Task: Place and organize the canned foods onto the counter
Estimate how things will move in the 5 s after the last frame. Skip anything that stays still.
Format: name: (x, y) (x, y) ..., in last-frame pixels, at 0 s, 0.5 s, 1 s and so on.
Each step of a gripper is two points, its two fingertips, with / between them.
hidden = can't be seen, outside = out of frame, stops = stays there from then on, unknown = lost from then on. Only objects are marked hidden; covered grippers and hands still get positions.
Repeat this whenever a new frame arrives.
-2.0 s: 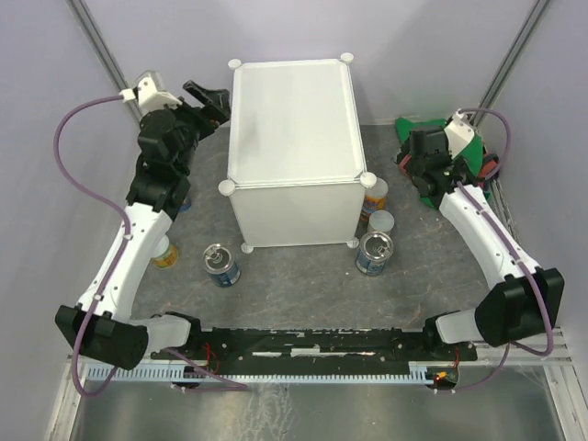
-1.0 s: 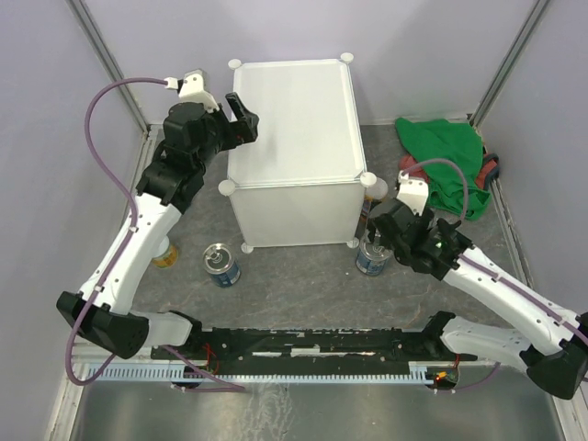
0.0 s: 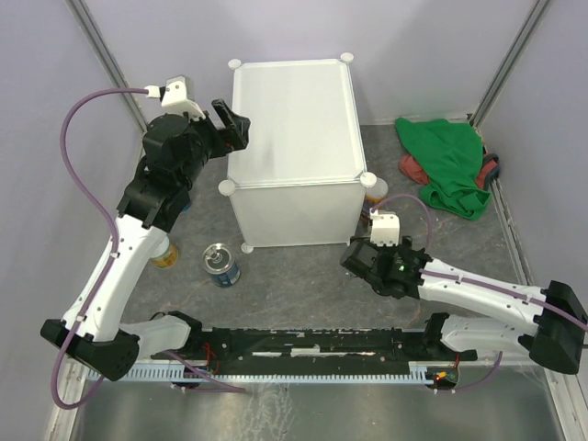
blue-labelled tin can: hidden hidden hidden hidden (371, 261) (366, 272) (351, 265) (324, 242) (295, 207) (284, 169) (307, 113)
robot's left gripper: (216, 127)/(248, 120) (212, 136)/(244, 129) (210, 141)/(242, 134) (207, 145)/(238, 138) (206, 148)/(238, 140) (206, 149)/(237, 141) (201, 151)/(233, 142) (198, 150)/(229, 140) stops
robot's right gripper: (361, 261)/(395, 261) (360, 257)/(393, 258) (358, 248)/(390, 250) (359, 246)/(390, 247) (357, 261)/(387, 254) (354, 275)/(381, 261) (342, 271)/(368, 253) (315, 251)/(339, 228) (286, 214)/(312, 187) (270, 175)/(299, 148) (294, 112)/(328, 97)

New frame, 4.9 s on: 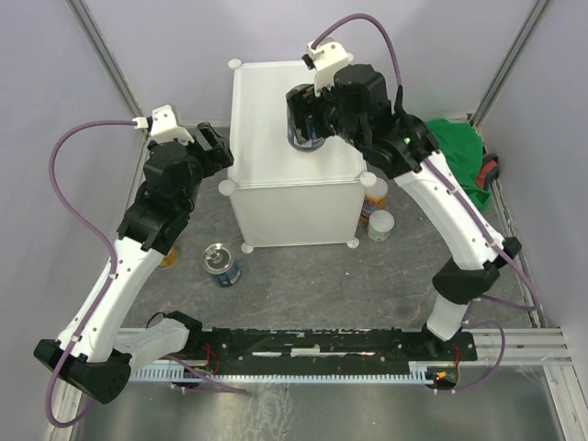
blue-labelled tin can: (306, 118) (314, 91) (318, 78) (315, 73) (316, 66) stops
robot's left gripper: (195, 149)/(226, 139) (196, 151)/(227, 141) (193, 152)/(225, 143) (195, 160)/(226, 151) (195, 167)/(226, 158) (187, 175)/(218, 166) (178, 185)/(209, 175) (178, 187)/(208, 176) (167, 191)/(199, 176) (163, 189)/(195, 173) (161, 191)/(195, 175)
robot's right gripper: (292, 119)/(325, 103) (303, 84)/(336, 74) (305, 73)/(337, 64) (304, 69)/(336, 60) (305, 61)/(336, 53) (302, 58)/(334, 51) (300, 58)/(334, 50) (303, 51)/(338, 43) (268, 91)/(304, 71) (240, 226)/(265, 189) (249, 289)/(266, 256)

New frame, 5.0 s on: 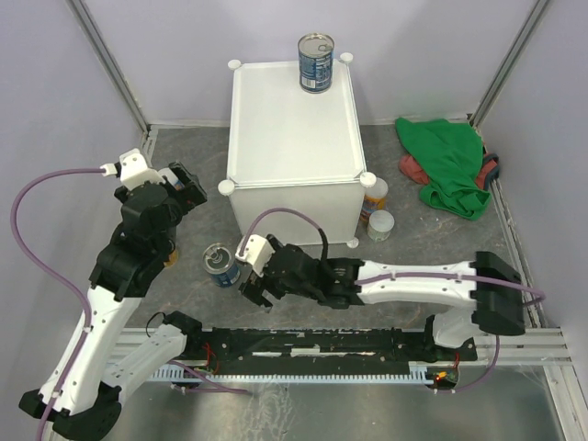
blue-labelled tin can: (221, 265) (221, 265) (221, 265) (221, 265) (221, 265) (223, 266) (230, 274) (238, 287) (236, 284) (226, 260) (235, 196)
robot's right gripper: (249, 293)/(265, 261) (230, 292)/(248, 264) (218, 279)/(237, 253) (213, 277)/(232, 252) (213, 276)/(230, 253) (214, 278)/(230, 253) (226, 289)/(240, 263) (237, 303)/(247, 274) (239, 302)/(249, 268) (226, 276)/(237, 237) (232, 212)/(251, 176)

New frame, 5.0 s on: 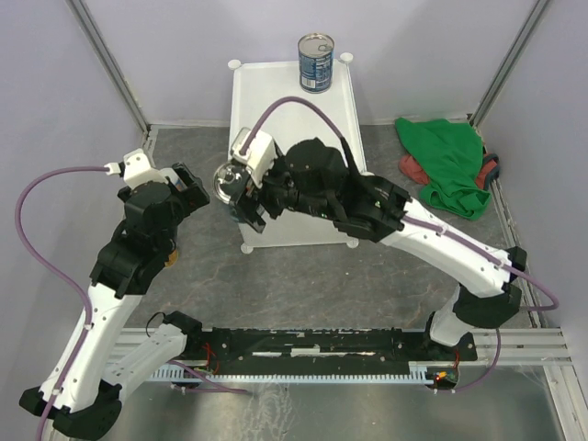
blue-labelled tin can: (235, 191) (249, 138) (264, 107) (269, 93) (270, 90) (270, 90) (270, 90) (270, 90) (271, 87) (272, 80) (273, 73)
robot's left gripper: (164, 195)/(198, 179) (165, 194)/(199, 178) (167, 191)/(201, 175) (168, 189)/(202, 174) (184, 175)/(217, 164) (207, 148)/(240, 143) (233, 124)/(264, 122) (248, 110)/(278, 109) (255, 98)/(286, 96) (257, 89)/(287, 87) (255, 83)/(285, 80)
robot's right gripper: (232, 208)/(251, 173) (241, 148)/(267, 124) (256, 112)/(284, 95) (257, 95)/(285, 81) (256, 86)/(288, 71) (267, 78)/(301, 62) (291, 80)/(326, 67) (297, 93)/(331, 81) (307, 93)/(342, 81) (308, 94)/(342, 82) (326, 104)/(361, 95)

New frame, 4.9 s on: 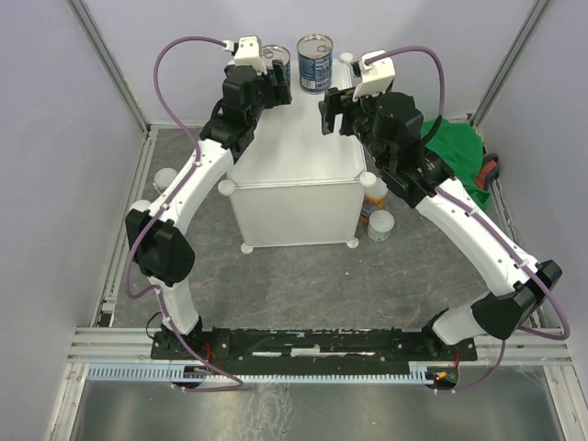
tall orange can with white lid: (373, 200) (373, 200) (373, 200) (373, 200) (373, 200) (373, 200) (373, 200) (373, 200) (377, 199) (393, 181) (410, 152)
robot's left gripper: (255, 84)/(285, 81) (251, 80)/(280, 77) (250, 78)/(280, 75) (250, 89)/(280, 85) (247, 86)/(279, 83) (246, 95)/(279, 92) (243, 108)/(276, 105) (231, 117)/(264, 112) (212, 121)/(245, 111) (198, 128)/(231, 114) (199, 135)/(231, 120)
robot's right gripper: (322, 102)/(356, 93) (362, 118)/(400, 116) (378, 158)/(416, 159) (382, 179)/(417, 182) (375, 194)/(408, 196) (365, 196)/(395, 196) (360, 192)/(390, 192) (361, 191)/(384, 190) (367, 192)/(391, 193) (384, 171)/(410, 172) (402, 127)/(433, 129)

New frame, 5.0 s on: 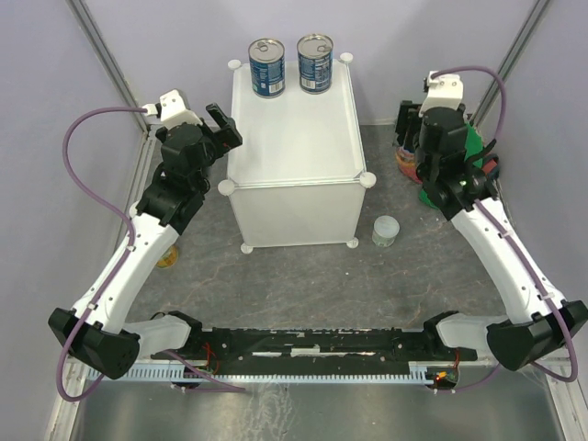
tall orange can with white lid: (411, 150) (402, 95) (361, 86) (332, 85) (320, 91) (319, 90) stops
robot's left gripper: (199, 135)/(231, 120) (201, 140)/(233, 126) (200, 144)/(232, 130) (195, 146)/(227, 132) (194, 146)/(226, 131) (194, 148)/(226, 133) (184, 150)/(216, 133) (164, 159)/(191, 138) (149, 179)/(170, 153) (150, 198)/(172, 174) (154, 202)/(175, 180)
robot's right gripper: (404, 122)/(435, 123) (394, 69)/(428, 69) (346, 63)/(377, 59) (318, 68)/(347, 62) (308, 74)/(337, 68) (304, 72)/(333, 65) (301, 70)/(335, 62) (305, 72)/(342, 64) (315, 82)/(353, 76) (323, 93)/(362, 88) (335, 100)/(375, 94)

